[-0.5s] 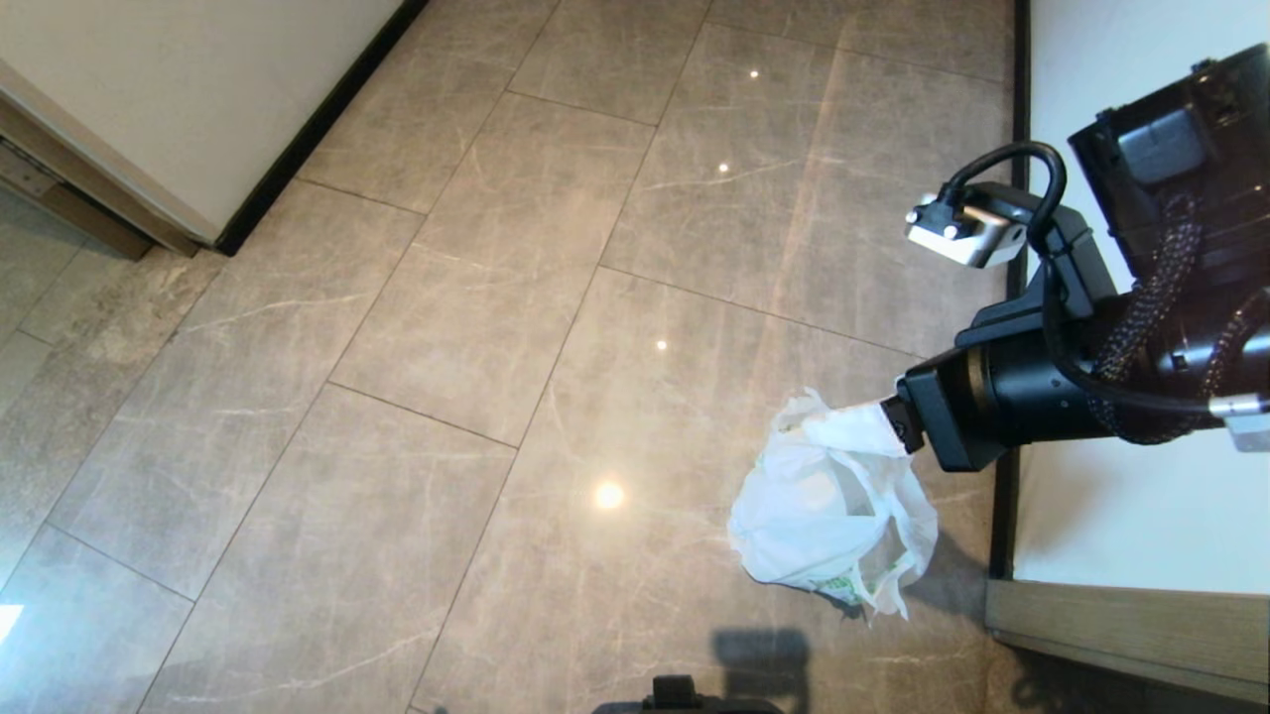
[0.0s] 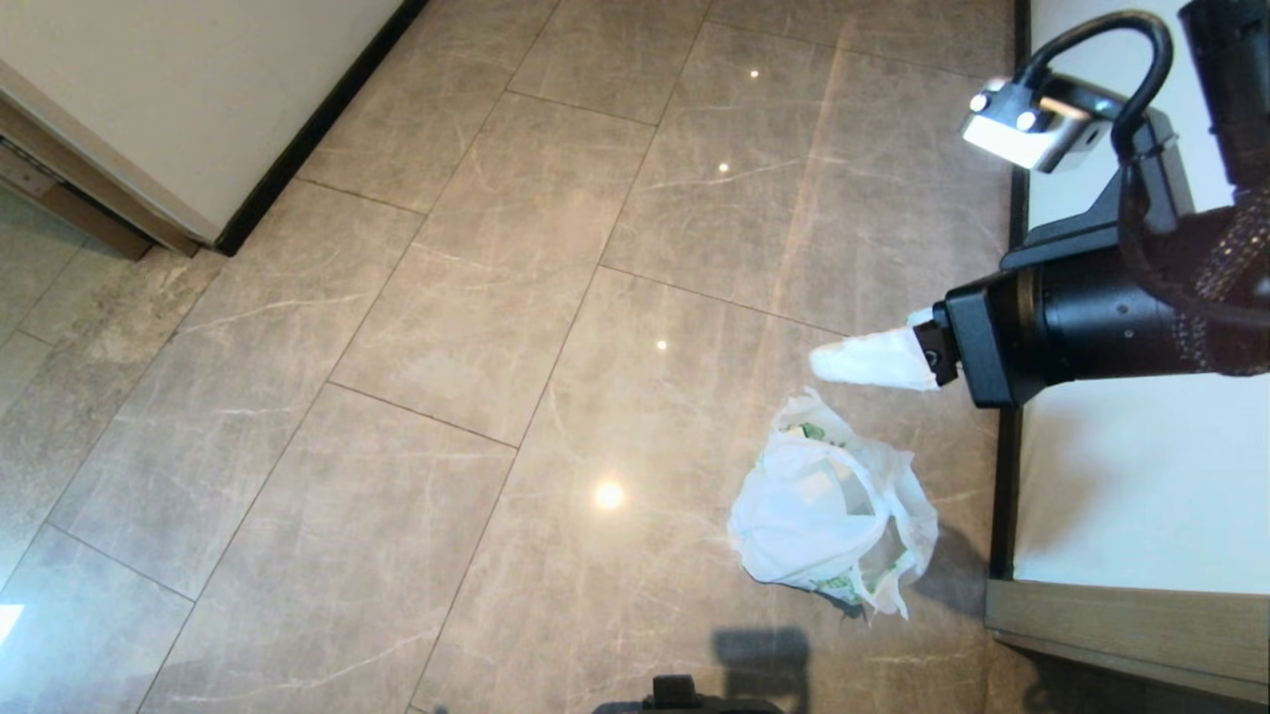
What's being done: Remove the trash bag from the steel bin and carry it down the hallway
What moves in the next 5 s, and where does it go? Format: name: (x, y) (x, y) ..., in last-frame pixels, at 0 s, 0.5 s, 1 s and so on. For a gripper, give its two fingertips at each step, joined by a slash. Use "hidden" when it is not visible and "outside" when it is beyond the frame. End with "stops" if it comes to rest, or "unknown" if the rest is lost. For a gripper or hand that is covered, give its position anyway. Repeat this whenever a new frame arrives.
robot's right gripper: (817, 342)/(914, 300) (874, 219)/(985, 194) (937, 152)/(1057, 138) (1043, 110)/(1168, 108) (1161, 78)/(1216, 83) outside/(1264, 211) outside outside outside outside outside

